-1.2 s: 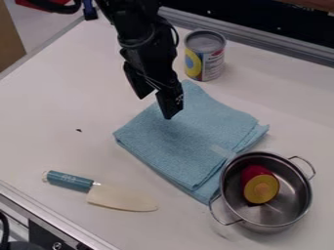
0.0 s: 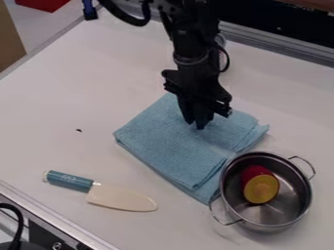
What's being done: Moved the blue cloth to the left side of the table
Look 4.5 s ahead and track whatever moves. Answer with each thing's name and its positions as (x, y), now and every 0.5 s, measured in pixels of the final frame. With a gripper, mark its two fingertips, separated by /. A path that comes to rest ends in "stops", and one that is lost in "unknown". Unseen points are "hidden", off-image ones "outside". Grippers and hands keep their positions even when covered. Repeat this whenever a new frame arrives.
blue cloth: (191, 140) (181, 137) (171, 134) (154, 126) (133, 116) (118, 109) (107, 107) stops
black robot gripper: (189, 124)/(200, 128) (180, 125)/(188, 129) (170, 127)/(176, 129) (153, 120)/(158, 122) (130, 109)/(135, 110) (117, 102)/(121, 103) (109, 95)/(114, 96) (105, 86)/(117, 89) (128, 88)/(152, 96) (151, 92)/(185, 105)

